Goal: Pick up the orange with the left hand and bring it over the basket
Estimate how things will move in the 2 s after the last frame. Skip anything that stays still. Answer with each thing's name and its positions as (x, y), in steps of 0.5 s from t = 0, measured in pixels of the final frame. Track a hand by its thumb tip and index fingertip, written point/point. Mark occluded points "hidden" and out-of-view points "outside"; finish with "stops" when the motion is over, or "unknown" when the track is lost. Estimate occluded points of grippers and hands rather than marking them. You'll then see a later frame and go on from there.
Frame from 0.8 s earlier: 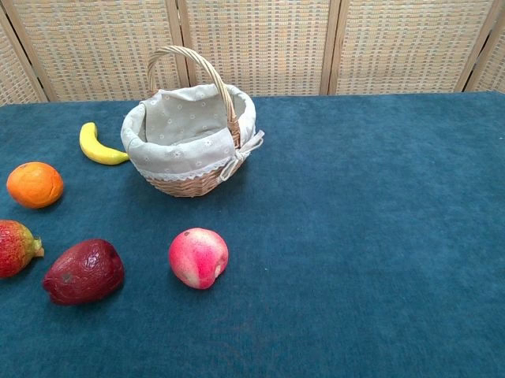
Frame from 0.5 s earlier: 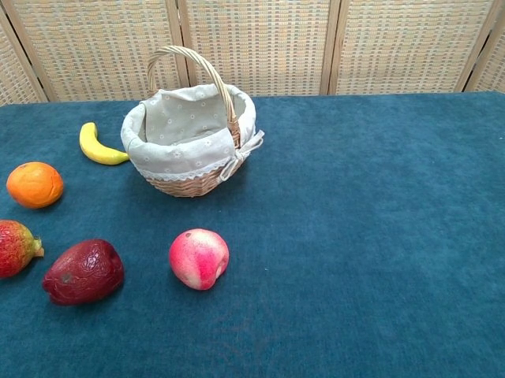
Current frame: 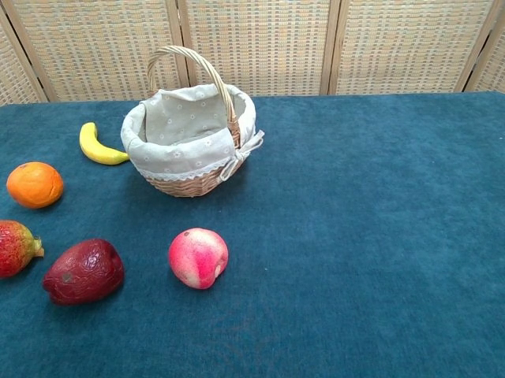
orange: (35, 185) (35, 185) (33, 186) (54, 68) (144, 87)
five-fingered robot hand: outside (9, 198)/(36, 131) (43, 207)/(58, 172) (69, 95)/(80, 48) (156, 109)/(166, 68)

